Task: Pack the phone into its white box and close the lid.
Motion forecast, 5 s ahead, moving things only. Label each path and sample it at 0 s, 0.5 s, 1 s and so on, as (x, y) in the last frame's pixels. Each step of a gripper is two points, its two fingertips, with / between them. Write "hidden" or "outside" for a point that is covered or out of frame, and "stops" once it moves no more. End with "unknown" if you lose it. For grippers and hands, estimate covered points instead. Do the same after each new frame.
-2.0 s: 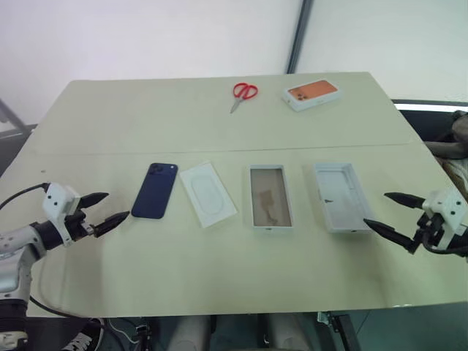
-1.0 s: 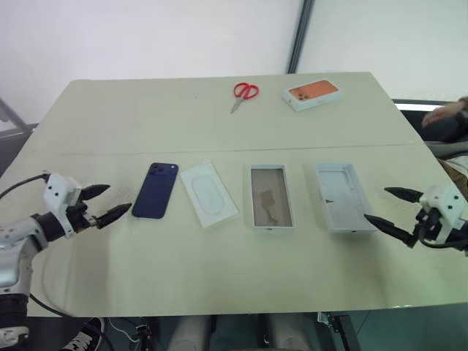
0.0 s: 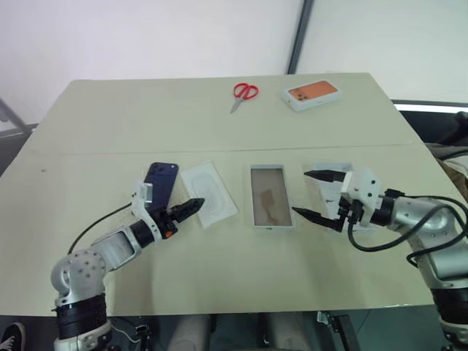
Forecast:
dark blue phone: (155, 190) (164, 187) (164, 187) (164, 187) (164, 185) stops
white insert tray: (208, 194) (217, 192) (217, 192) (220, 187) (213, 172) (213, 169) (217, 169) (231, 184) (245, 198) (254, 201) (248, 198)
white box base: (271, 198) (279, 197) (279, 197) (279, 197) (279, 199) (279, 199) (258, 206) (254, 207) (254, 207) (254, 207) (249, 204)
left gripper: (200, 199)/(205, 199) (211, 190)/(209, 195) (212, 193)/(209, 198) (210, 193)/(208, 197) (201, 178)/(199, 182) (201, 175)/(198, 178) (204, 175)/(201, 178) (216, 187)/(214, 190) (230, 199)/(228, 201) (239, 202)/(236, 204) (242, 195)/(238, 198)
right gripper: (303, 173)/(292, 208) (304, 173)/(290, 206) (305, 173)/(290, 206) (304, 173)/(289, 206) (275, 198)/(267, 230) (270, 221)/(266, 231) (248, 229)/(247, 241) (278, 209)/(273, 233) (295, 191)/(285, 215) (295, 189)/(284, 212) (291, 189)/(281, 213)

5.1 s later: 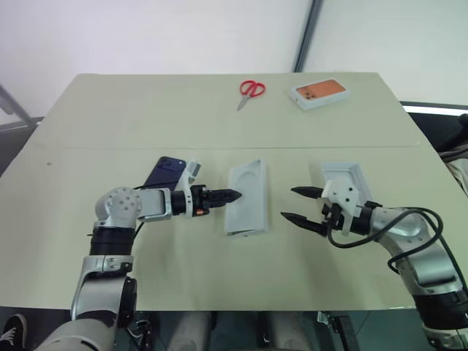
dark blue phone: (162, 184) (157, 184) (156, 186) (156, 186) (156, 186) (153, 186) (148, 188) (159, 191) (167, 191) (167, 187) (167, 185)
white insert tray: (246, 197) (253, 205) (252, 205) (252, 204) (252, 204) (250, 203) (245, 203) stops
white box lid: (350, 197) (347, 195) (346, 195) (346, 195) (346, 195) (344, 194) (338, 192) (338, 192) (336, 192) stops
left gripper: (242, 194)/(238, 197) (244, 186)/(237, 189) (203, 162)/(199, 167) (196, 170)/(192, 174) (194, 176)/(190, 179) (173, 176)/(169, 180) (132, 175)/(129, 178) (150, 191)/(144, 194) (161, 193)/(154, 197) (169, 190)/(163, 194) (175, 189)/(169, 194)
right gripper: (290, 189)/(280, 213) (285, 183)/(275, 207) (254, 181)/(254, 184) (243, 184)/(242, 187) (239, 183)/(239, 186) (228, 176)/(227, 178) (202, 172)/(200, 174) (193, 186)/(192, 190) (185, 194)/(185, 197) (179, 194)/(179, 198) (177, 193)/(177, 197)

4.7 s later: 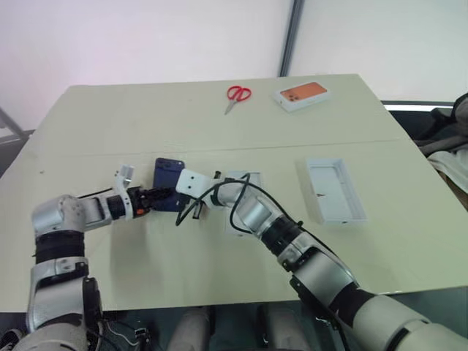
dark blue phone: (167, 185) (166, 184) (166, 180) (166, 176) (168, 171) (173, 169) (176, 172) (177, 174) (178, 175) (178, 176) (182, 169)
white insert tray: (244, 201) (243, 201) (244, 201) (244, 202) (245, 202) (245, 202) (245, 202) (245, 202) (245, 201) (246, 200) (227, 200)
white box base: (244, 203) (243, 203) (244, 204) (244, 204) (245, 205) (245, 205) (245, 205) (245, 204) (245, 203) (246, 202) (227, 202)
left gripper: (175, 190)/(168, 195) (175, 189)/(170, 194) (174, 185)/(169, 190) (173, 181)/(169, 186) (175, 177)/(172, 182) (180, 174)/(177, 179) (183, 178)/(179, 183) (184, 180)/(180, 185) (184, 181)/(180, 186) (184, 183)/(181, 187) (188, 176)/(184, 181)
right gripper: (178, 194)/(178, 197) (177, 193)/(177, 197) (181, 182)/(181, 185) (185, 171)/(185, 173) (202, 168)/(199, 176) (228, 187)/(220, 210) (235, 211)/(231, 240) (240, 222)/(238, 241) (239, 222)/(237, 237) (238, 222)/(236, 234) (220, 221)/(219, 237)

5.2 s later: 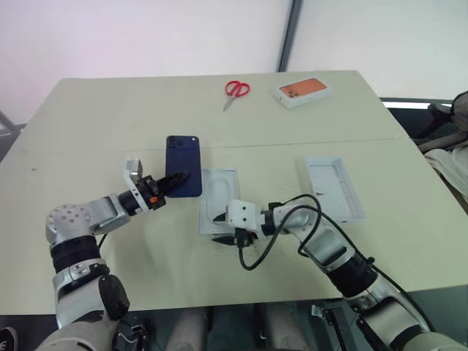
dark blue phone: (184, 166) (194, 175) (207, 186) (220, 196) (217, 196) (218, 195) (226, 197) (224, 200) (224, 200) (235, 198) (265, 198)
white box base: (219, 203) (221, 202) (223, 202) (225, 202) (224, 203) (225, 202) (225, 202) (225, 202) (225, 202) (236, 201) (265, 200)
white box lid: (335, 190) (337, 191) (340, 192) (343, 193) (341, 192) (343, 193) (342, 192) (342, 192) (342, 192) (347, 194) (356, 198)
left gripper: (190, 173)/(186, 178) (201, 179)/(197, 184) (213, 187)/(209, 192) (225, 195)/(221, 200) (223, 194)/(219, 199) (225, 195)/(220, 200) (222, 199)/(213, 209) (212, 199)/(205, 205) (193, 189)/(189, 194) (212, 203)/(209, 206) (246, 198)/(242, 201)
right gripper: (212, 220)/(211, 239) (226, 212)/(224, 237) (242, 204)/(238, 228) (259, 197)/(253, 219) (257, 197)/(251, 220) (252, 196)/(246, 219) (252, 195)/(246, 217) (252, 195)/(246, 217) (249, 203)/(248, 205) (258, 206)/(258, 208) (285, 211)/(285, 214)

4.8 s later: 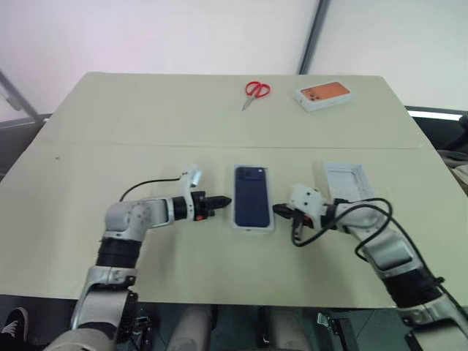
dark blue phone: (252, 197) (286, 200) (294, 204) (301, 207) (298, 205) (298, 205) (297, 205) stops
white box base: (252, 199) (285, 203) (294, 206) (303, 210) (299, 208) (299, 208) (298, 207) (296, 207) stops
white box lid: (353, 197) (359, 200) (360, 197) (361, 195) (356, 193) (357, 193) (355, 191) (351, 188) (317, 147) (267, 159) (248, 194)
left gripper: (232, 200)/(229, 203) (266, 196)/(263, 199) (270, 202)/(266, 205) (273, 208)/(270, 211) (237, 190)/(241, 203) (230, 185)/(234, 214) (232, 185)/(235, 220) (233, 186)/(238, 220) (225, 176)/(236, 204) (218, 172)/(225, 184) (232, 189)/(233, 192)
right gripper: (273, 206)/(273, 209) (304, 217)/(303, 220) (316, 216)/(315, 219) (327, 216)/(326, 218) (345, 191)/(331, 201) (349, 194)/(325, 205) (346, 199)/(326, 207) (340, 203)/(330, 208) (305, 166)/(305, 172) (261, 178)/(266, 185) (245, 208)/(249, 214)

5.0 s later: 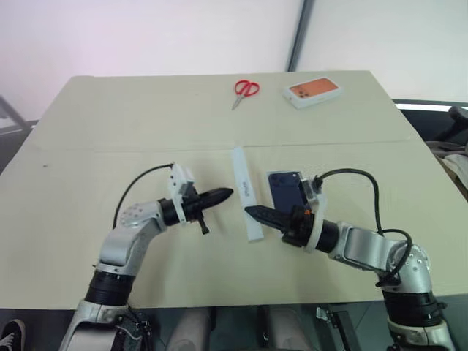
white box lid: (248, 194) (262, 194) (271, 195) (274, 195) (284, 196) (295, 198) (296, 198) (292, 197) (287, 196) (282, 205) (281, 208)
left gripper: (232, 189)/(233, 192) (249, 195)/(251, 197) (263, 192)/(263, 195) (265, 187)/(266, 190) (280, 183)/(282, 185) (289, 187)/(291, 189) (292, 184)/(294, 187) (290, 180)/(292, 183) (286, 182)/(287, 185) (285, 183)/(287, 185) (276, 184)/(277, 186)
right gripper: (245, 208)/(249, 214) (251, 203)/(257, 213) (276, 205)/(278, 208) (301, 194)/(306, 200) (352, 176)/(333, 184) (365, 183)/(344, 196) (343, 187)/(324, 201) (311, 185)/(299, 203) (295, 175)/(295, 202) (322, 154)/(304, 173) (327, 156)/(309, 171)

